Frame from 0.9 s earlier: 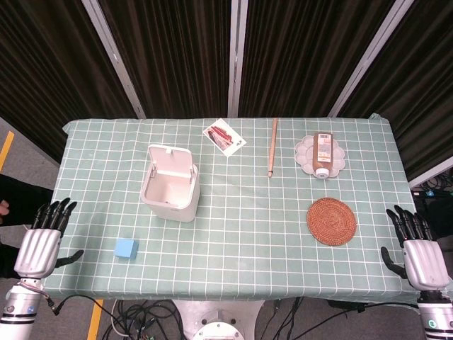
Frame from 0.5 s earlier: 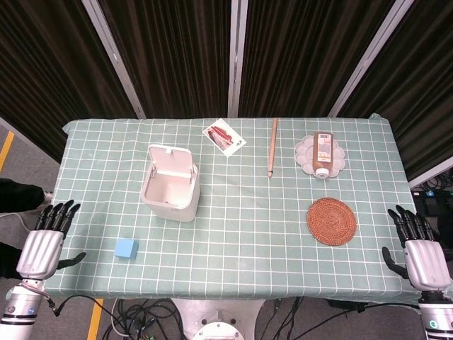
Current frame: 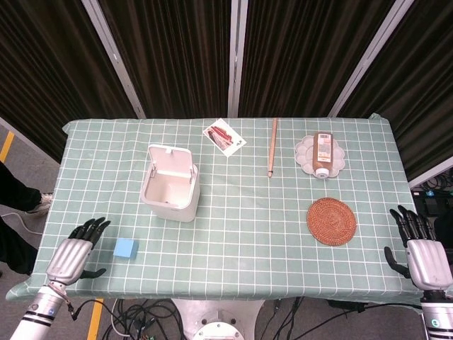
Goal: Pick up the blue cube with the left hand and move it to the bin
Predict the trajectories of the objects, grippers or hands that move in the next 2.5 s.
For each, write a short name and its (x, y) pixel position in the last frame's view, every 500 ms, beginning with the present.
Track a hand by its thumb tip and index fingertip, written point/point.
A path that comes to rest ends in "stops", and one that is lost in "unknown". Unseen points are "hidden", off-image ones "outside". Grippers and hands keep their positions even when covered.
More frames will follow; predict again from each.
blue cube: (126, 249) (126, 249) (126, 249) (122, 243) (120, 195) (166, 186)
left hand: (105, 270)/(110, 222) (115, 265)/(122, 226) (127, 259)/(132, 233) (125, 254)/(127, 232) (124, 208)/(122, 183) (168, 198)/(170, 174)

